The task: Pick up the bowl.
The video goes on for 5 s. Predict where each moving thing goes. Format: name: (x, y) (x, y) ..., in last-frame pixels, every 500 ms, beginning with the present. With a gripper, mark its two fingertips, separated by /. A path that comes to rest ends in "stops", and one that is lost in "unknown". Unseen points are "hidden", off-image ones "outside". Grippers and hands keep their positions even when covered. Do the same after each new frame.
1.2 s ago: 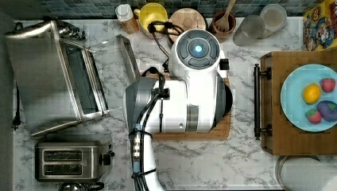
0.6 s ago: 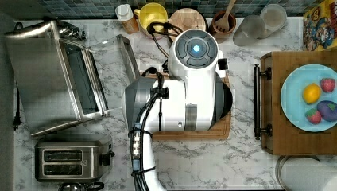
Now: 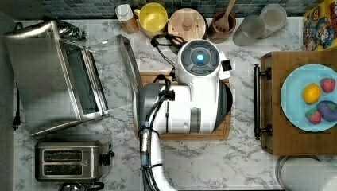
black bowl: (212, 99) hidden hidden hidden (212, 99) (212, 99) (212, 99) (212, 99) (213, 100) (205, 95) (191, 88)
gripper: (194, 85)/(189, 82) (223, 91)/(210, 82) (243, 104)/(232, 94) (246, 103)/(233, 95) (247, 109)/(233, 102) (248, 114)/(236, 107) (239, 115)/(229, 108) (236, 113)/(230, 109) (234, 113)/(232, 111) (236, 114)/(233, 112) (232, 105)/(228, 103)

